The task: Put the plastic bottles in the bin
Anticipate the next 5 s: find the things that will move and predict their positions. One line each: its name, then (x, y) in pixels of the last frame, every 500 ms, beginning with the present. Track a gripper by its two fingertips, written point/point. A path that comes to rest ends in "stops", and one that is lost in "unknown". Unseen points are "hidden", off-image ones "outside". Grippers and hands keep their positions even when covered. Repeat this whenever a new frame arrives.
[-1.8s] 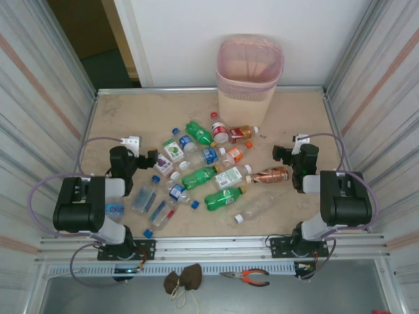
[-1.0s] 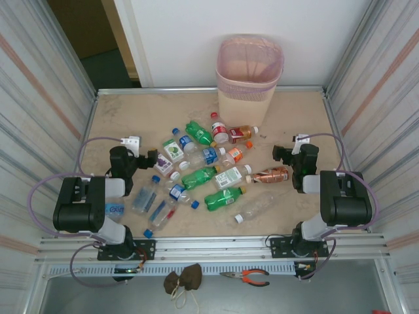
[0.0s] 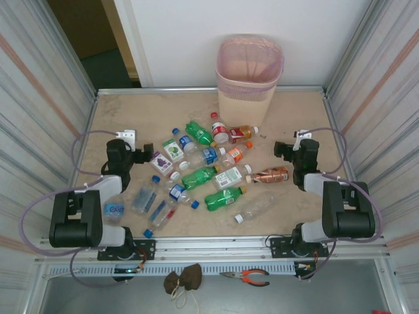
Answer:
clear bottle with light blue label: (115, 202) (115, 202) (115, 202) (115, 202) (115, 202) (115, 202) (114, 200) (112, 171) (145, 141) (180, 141) (194, 144)
robot's left gripper: (127, 143)/(149, 144) (116, 154)/(139, 151) (111, 156)/(134, 158) (113, 176)/(129, 180) (113, 181)/(126, 183) (117, 184)/(125, 185) (116, 180)/(123, 181) (113, 144)/(120, 145) (137, 110)/(143, 113) (182, 118)/(183, 127) (197, 123)/(196, 133)
robot's right gripper: (280, 142)/(302, 144) (280, 140)/(302, 144) (274, 145)/(295, 150) (274, 143)/(295, 147) (274, 143)/(294, 148) (274, 145)/(294, 150) (273, 145)/(293, 150) (265, 135)/(286, 136) (231, 140)/(246, 126) (204, 156)/(208, 131) (194, 162)/(195, 136)

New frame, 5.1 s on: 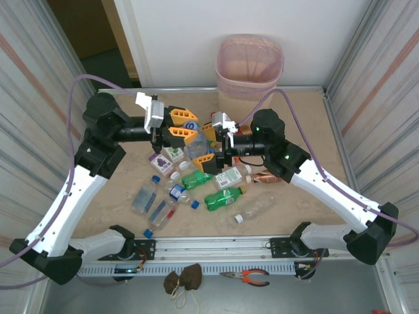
clear bottle with light blue label: (196, 144) (209, 125) (222, 106) (243, 76) (258, 53) (258, 50) (271, 61) (284, 71) hidden hidden (298, 87)
bin with pink liner: (249, 80) (249, 80) (249, 80) (249, 80) (249, 80) (251, 81) (260, 84) (269, 88) (285, 95) (300, 100) (306, 102)
robot's left gripper: (197, 122)/(197, 133) (197, 121)/(197, 131) (182, 105)/(190, 131) (172, 103)/(187, 122) (177, 120)/(191, 132) (179, 128)/(192, 138) (178, 133)/(191, 143) (180, 135)/(193, 144) (181, 134)/(194, 143) (184, 136)/(196, 144) (185, 137)/(196, 144)
robot's right gripper: (193, 160)/(195, 136) (194, 155)/(195, 138) (199, 143)/(204, 128) (234, 89)/(246, 83) (251, 56)/(263, 58) (246, 53)/(256, 56) (243, 70)/(254, 72) (268, 82)/(279, 84) (289, 88)/(303, 89) (309, 103)/(325, 104) (292, 93)/(307, 97)

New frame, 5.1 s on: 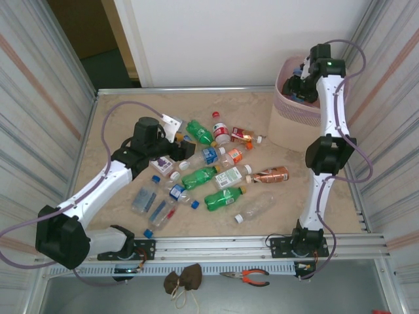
square clear bottle with blue cap: (145, 196) (145, 196) (145, 196) (145, 196) (145, 196) (145, 196) (145, 196) (142, 189) (151, 168) (178, 146) (200, 145)
bin with pink liner: (307, 103) (303, 103) (301, 103) (300, 103) (299, 103) (299, 103) (299, 103) (297, 105) (299, 108) (302, 113) (302, 113)
robot's left gripper: (184, 138)/(196, 146) (182, 139)/(194, 146) (175, 142)/(188, 148) (159, 160)/(173, 167) (148, 172)/(160, 179) (153, 173)/(163, 180) (154, 178)/(161, 182) (152, 171)/(157, 175) (158, 144)/(164, 148) (177, 121)/(182, 127) (204, 122)/(206, 129)
robot's right gripper: (286, 94)/(299, 99) (272, 108)/(286, 113) (271, 108)/(290, 113) (279, 96)/(300, 101) (283, 94)/(305, 98) (280, 97)/(301, 101) (280, 98)/(302, 102) (276, 101)/(298, 103) (253, 115)/(271, 111) (234, 126)/(247, 114) (220, 148)/(226, 128)

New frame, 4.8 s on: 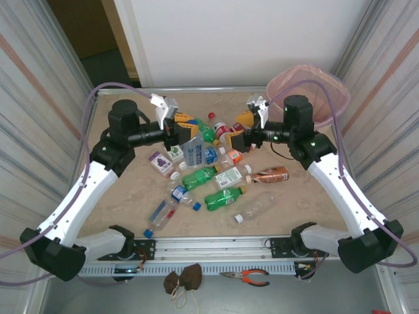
square clear bottle with blue cap: (193, 145) (209, 145) (210, 145) (212, 141) (275, 82) (293, 94) (303, 101) hidden hidden hidden hidden
bin with pink liner: (302, 113) (302, 113) (302, 113) (302, 113) (302, 113) (302, 113) (302, 113) (303, 112) (304, 108) (303, 105) (302, 104)
robot's left gripper: (194, 122)/(197, 128) (209, 121)/(211, 129) (212, 122)/(213, 131) (206, 112)/(210, 130) (192, 111)/(201, 129) (193, 116)/(202, 132) (195, 121)/(204, 136) (196, 123)/(206, 137) (195, 123)/(205, 138) (195, 124)/(205, 137) (194, 128)/(204, 141)
robot's right gripper: (226, 136)/(236, 120) (212, 158)/(214, 138) (209, 156)/(210, 141) (211, 149)/(213, 137) (268, 88)/(279, 86) (304, 88)/(314, 92) (297, 113)/(308, 116) (293, 123)/(305, 124) (285, 119)/(298, 118) (282, 109)/(298, 107) (283, 105)/(303, 104)

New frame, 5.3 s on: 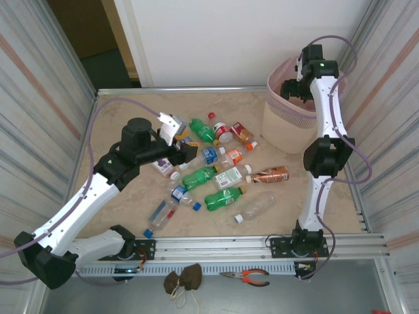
clear bottle with pink flower label: (161, 216) (161, 216) (161, 217) (162, 218) (163, 219) (163, 218) (162, 205) (168, 173) (184, 136) (195, 123) (203, 126)
robot's left gripper: (189, 135)/(200, 146) (175, 159)/(187, 165) (163, 192)/(177, 195) (150, 210)/(171, 212) (155, 217)/(174, 218) (159, 220)/(173, 220) (159, 209)/(171, 208) (161, 175)/(172, 175) (185, 137)/(192, 142) (204, 122)/(206, 133) (212, 131)/(211, 144)
robot's right gripper: (286, 97)/(307, 97) (290, 89)/(312, 90) (291, 87)/(314, 89) (279, 89)/(300, 91) (274, 91)/(295, 92) (272, 92)/(294, 93) (272, 90)/(293, 91) (262, 102)/(280, 103) (235, 111)/(246, 106) (211, 138)/(214, 114) (208, 137)/(209, 113)

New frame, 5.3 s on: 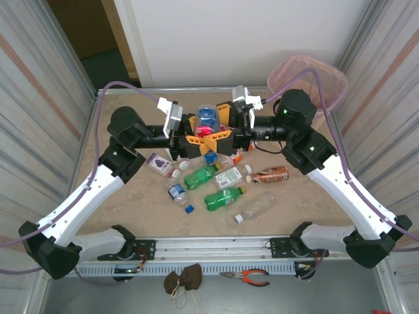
clear bottle with pink flower label: (208, 128) (209, 127) (229, 106) (276, 77) (307, 74) (310, 86) hidden hidden hidden hidden hidden
robot's left gripper: (214, 130)/(213, 143) (215, 128)/(214, 146) (208, 123)/(211, 146) (204, 126)/(210, 146) (205, 127)/(211, 146) (206, 129)/(212, 148) (207, 130)/(213, 149) (207, 130)/(213, 149) (206, 130)/(212, 148) (205, 130)/(212, 147) (202, 127)/(210, 144)
robot's right gripper: (206, 137)/(206, 118) (205, 135)/(206, 119) (218, 116)/(222, 103) (273, 67)/(283, 66) (310, 64)/(320, 67) (304, 88)/(314, 89) (302, 111)/(312, 112) (298, 115)/(308, 115) (285, 102)/(296, 102) (280, 97)/(292, 98) (279, 93)/(295, 94)

